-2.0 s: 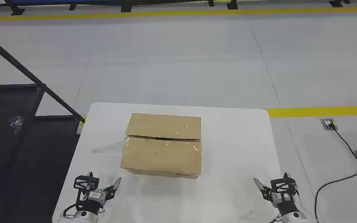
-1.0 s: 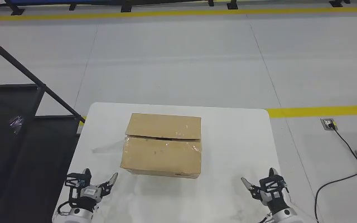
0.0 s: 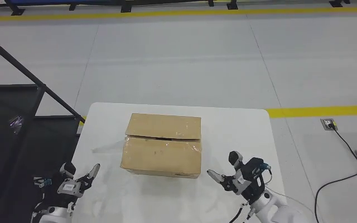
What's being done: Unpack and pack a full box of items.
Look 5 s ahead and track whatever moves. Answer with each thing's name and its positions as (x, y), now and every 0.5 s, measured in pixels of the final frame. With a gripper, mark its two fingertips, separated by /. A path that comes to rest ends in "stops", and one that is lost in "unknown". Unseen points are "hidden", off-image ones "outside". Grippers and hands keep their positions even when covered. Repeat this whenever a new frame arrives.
brown cardboard box: (162, 146) (162, 146) (162, 146) (162, 146) (161, 146) (161, 146) (160, 153) stops
robot's left gripper: (66, 164)/(100, 165) (76, 154)/(99, 154) (83, 149)/(104, 148) (89, 145)/(107, 143) (93, 146)/(111, 144) (97, 144)/(115, 145) (104, 160)/(122, 174) (111, 170)/(130, 189) (111, 169)/(130, 188) (111, 170)/(133, 187) (114, 172)/(135, 189)
robot's right gripper: (207, 173)/(232, 153) (204, 161)/(208, 144) (200, 152)/(208, 141) (202, 149)/(202, 143) (205, 150)/(197, 145) (202, 180)/(190, 165) (190, 211)/(187, 188) (201, 174)/(185, 165) (190, 162)/(181, 158) (185, 133)/(183, 144) (179, 116)/(185, 124)

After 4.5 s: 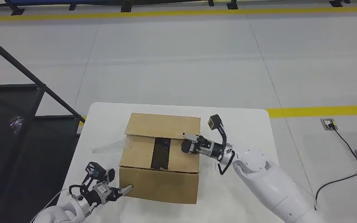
brown cardboard box: (160, 153) (161, 151) (161, 149) (162, 148) (162, 148) (163, 149) (162, 149) (162, 148) (164, 148) stops
robot's left gripper: (111, 170)/(133, 187) (114, 172)/(135, 189) (120, 172)/(141, 191) (122, 171)/(143, 189) (125, 170)/(145, 189) (125, 171)/(145, 190) (121, 171)/(142, 191) (92, 164)/(117, 172) (101, 158)/(128, 159) (102, 160)/(129, 162) (93, 164)/(120, 167)
robot's right gripper: (185, 133)/(183, 144) (179, 116)/(185, 124) (181, 97)/(191, 104) (182, 96)/(193, 103) (182, 91)/(195, 99) (182, 94)/(196, 104) (179, 89)/(188, 97) (169, 96)/(178, 100) (153, 122)/(165, 121) (148, 129)/(162, 132) (146, 128)/(158, 136)

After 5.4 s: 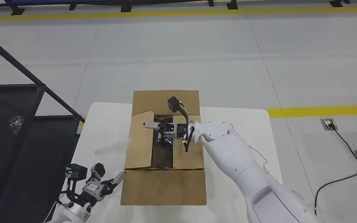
robot's left gripper: (99, 165)/(126, 173) (108, 162)/(136, 174) (103, 153)/(130, 160) (84, 161)/(111, 163) (82, 166)/(107, 164) (82, 168)/(107, 165) (78, 163)/(103, 165) (103, 155)/(128, 175) (144, 146)/(165, 165) (151, 143)/(173, 153) (172, 145)/(192, 148)
robot's right gripper: (145, 123)/(151, 134) (131, 126)/(138, 134) (123, 130)/(129, 138) (134, 122)/(139, 126) (146, 143)/(147, 128) (156, 146)/(153, 129) (156, 146)/(153, 129) (182, 154)/(173, 124) (197, 160)/(189, 130) (208, 153)/(198, 121) (235, 156)/(224, 123)

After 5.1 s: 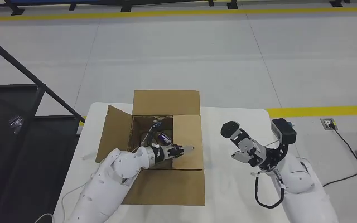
robot's left gripper: (175, 145)/(194, 148) (180, 141)/(198, 147) (195, 138)/(216, 149) (212, 138)/(236, 149) (215, 135)/(239, 147) (180, 120)/(199, 133) (100, 126)/(108, 135) (78, 142)/(80, 148) (76, 141)/(75, 145) stops
robot's right gripper: (235, 157)/(224, 124) (234, 156)/(223, 124) (269, 153)/(255, 120) (288, 160)/(273, 129) (294, 159)/(278, 130) (260, 152)/(255, 120) (172, 145)/(188, 119) (162, 151)/(180, 128) (167, 153)/(186, 130) (171, 154)/(189, 132) (174, 153)/(192, 132)

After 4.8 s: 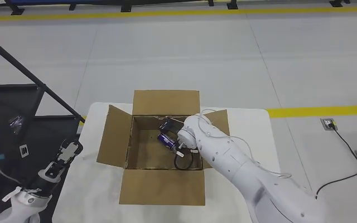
blue and white spray can: (167, 143) (167, 142) (167, 142) (162, 146) (157, 149) (159, 147) stops
round silver metal part: hidden hidden hidden hidden (203, 125) (229, 131) (255, 139) (254, 144) stops
robot's left gripper: (76, 141)/(74, 145) (76, 141)/(74, 145) (76, 141)/(74, 145) (76, 141)/(74, 145) (76, 141)/(74, 145) (76, 141)/(74, 145) (76, 141)/(74, 145) (76, 141)/(74, 145) (76, 141)/(74, 145) (75, 142)/(74, 145) (69, 144)/(66, 146)
robot's right gripper: (173, 153)/(192, 132) (176, 148)/(190, 133) (177, 145)/(185, 137) (169, 142)/(177, 133) (171, 130)/(181, 121) (244, 129)/(259, 125) (253, 139)/(265, 139) (251, 143)/(263, 143) (243, 141)/(267, 142) (226, 117)/(261, 106) (162, 140)/(180, 111)

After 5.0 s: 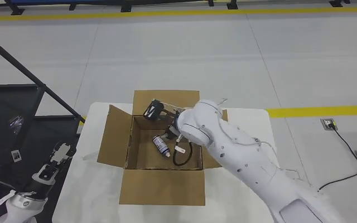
blue and white spray can: (161, 146) (161, 146) hidden hidden hidden (161, 146) (161, 146) (160, 146) (154, 144) (151, 143) (185, 128)
robot's left gripper: (69, 144)/(66, 146) (69, 144)/(66, 146) (69, 144)/(66, 146) (69, 144)/(66, 146) (69, 144)/(66, 146) (71, 144)/(71, 145) (71, 146)/(72, 147) (71, 146)/(72, 147) (75, 144)/(76, 146) (81, 144)/(84, 147) (80, 144)/(83, 147)
robot's right gripper: (162, 140)/(180, 111) (148, 159)/(166, 133) (152, 155)/(173, 134) (155, 152)/(170, 138) (153, 155)/(173, 136) (150, 152)/(172, 133) (153, 159)/(175, 141) (159, 150)/(164, 145) (149, 147)/(154, 142) (144, 143)/(150, 137) (180, 133)/(190, 129)

